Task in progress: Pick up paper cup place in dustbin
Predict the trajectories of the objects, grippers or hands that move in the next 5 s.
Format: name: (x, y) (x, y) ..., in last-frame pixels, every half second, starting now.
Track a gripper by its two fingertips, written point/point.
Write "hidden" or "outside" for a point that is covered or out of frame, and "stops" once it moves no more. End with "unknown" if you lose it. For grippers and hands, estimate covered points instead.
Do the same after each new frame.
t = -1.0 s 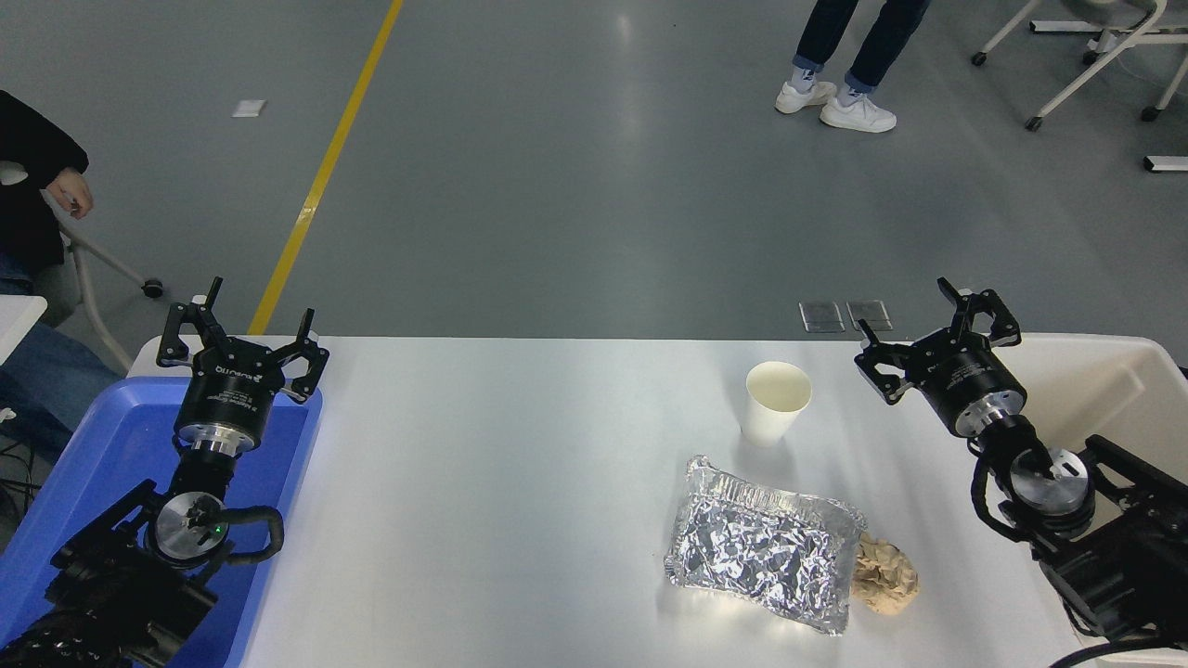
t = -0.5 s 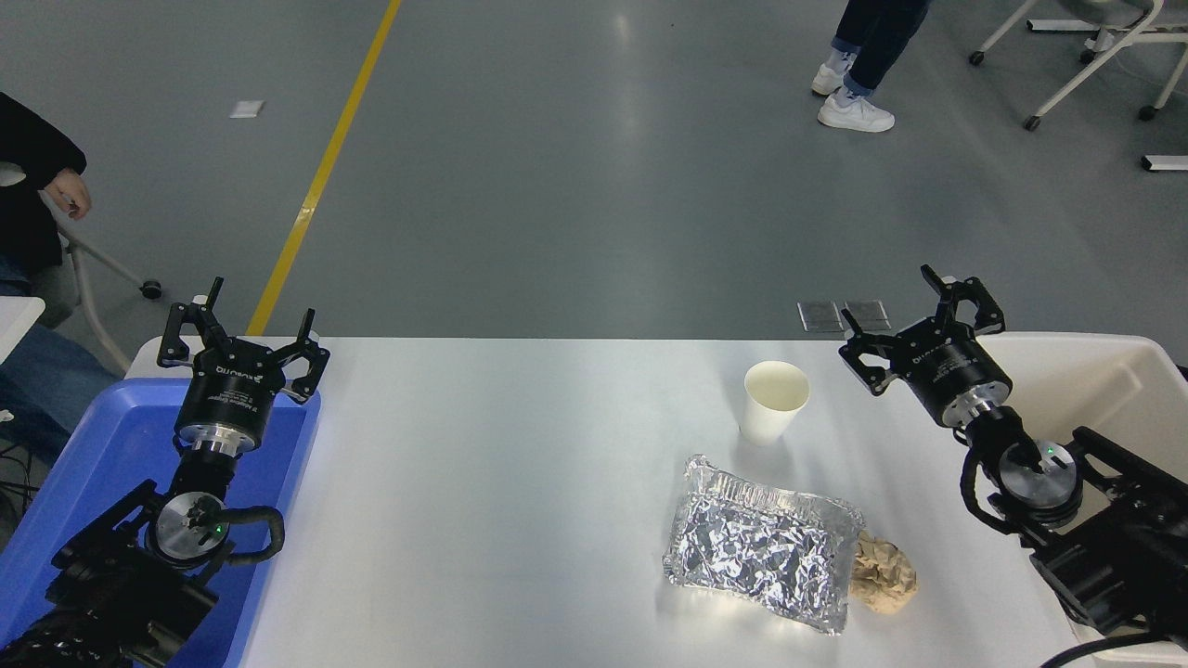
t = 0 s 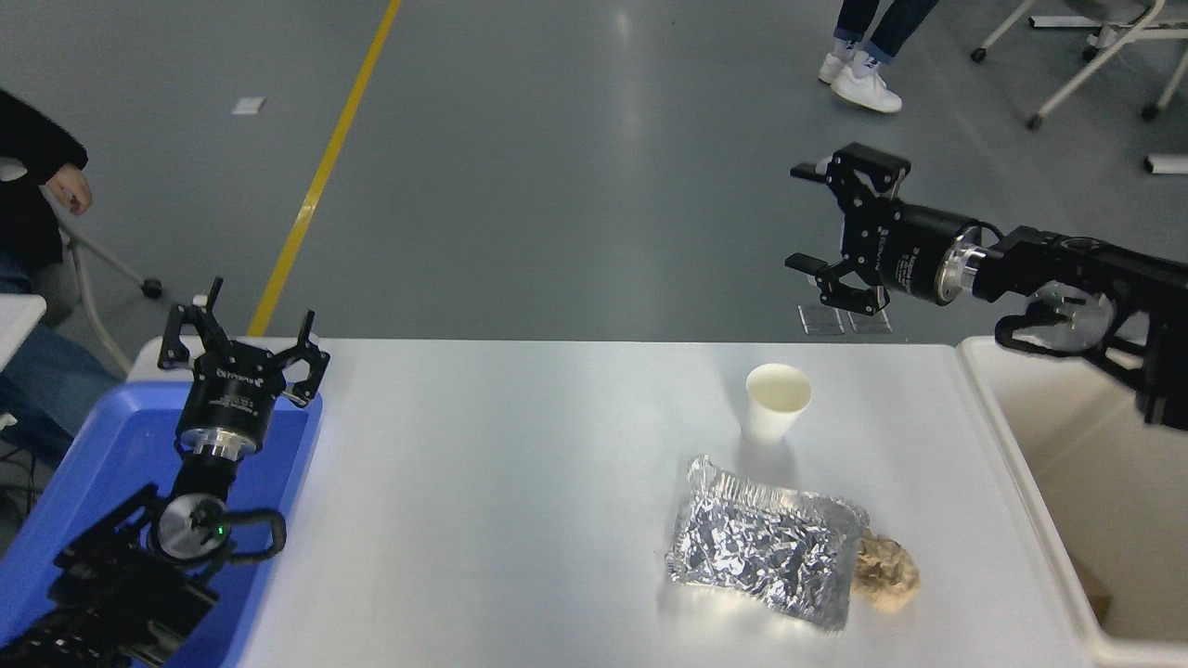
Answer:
white paper cup: (776, 401) (776, 401) (776, 401) (776, 401) (776, 401) (776, 401) (775, 397) (777, 370) (804, 308) (853, 256) (1093, 236)
robot's right gripper: (799, 176)/(790, 258) (787, 352)/(864, 370) (906, 447)/(1014, 450) (897, 434)/(1009, 440) (801, 336)/(884, 331) (771, 361)/(833, 361) (793, 396)/(793, 396) (787, 382)/(787, 382) (846, 300)/(846, 300) (874, 239)/(874, 239) (1163, 205)/(1163, 205)

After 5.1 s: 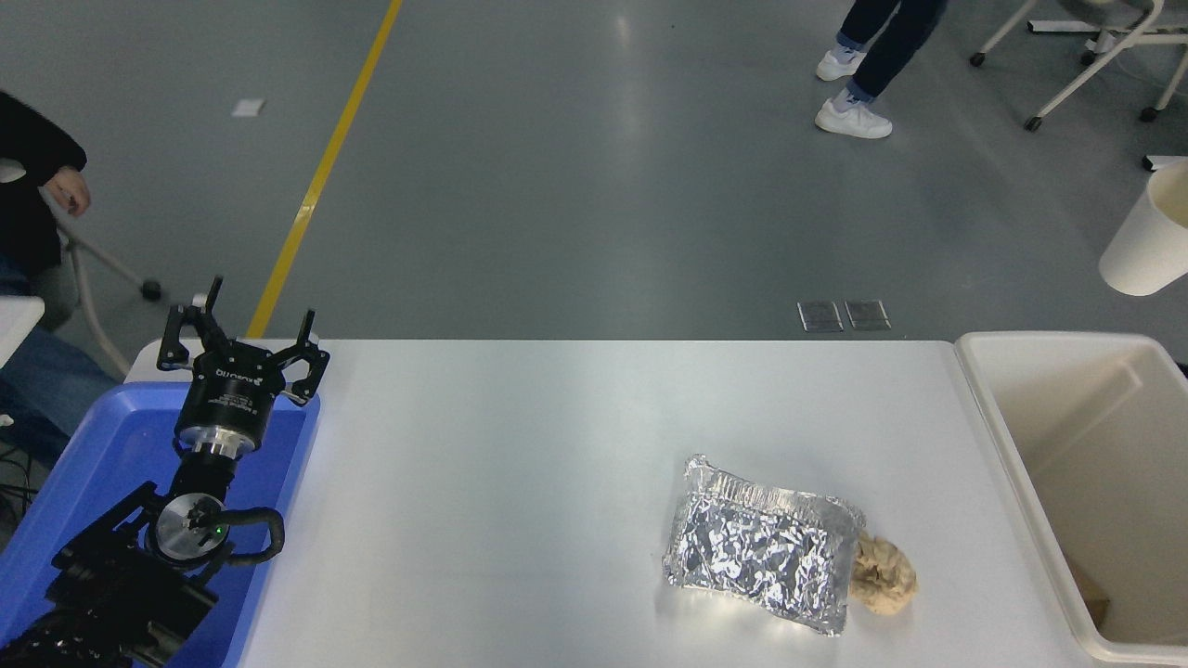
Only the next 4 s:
white paper cup: (1149, 232) hidden (1140, 466) hidden hidden hidden hidden hidden hidden
robot's right gripper: outside outside (1186, 485)/(1186, 485) (1106, 501)/(1186, 545) (1087, 386)/(1174, 415) (946, 294)/(1036, 312) (816, 333)/(910, 336) (763, 313)/(860, 324) unknown

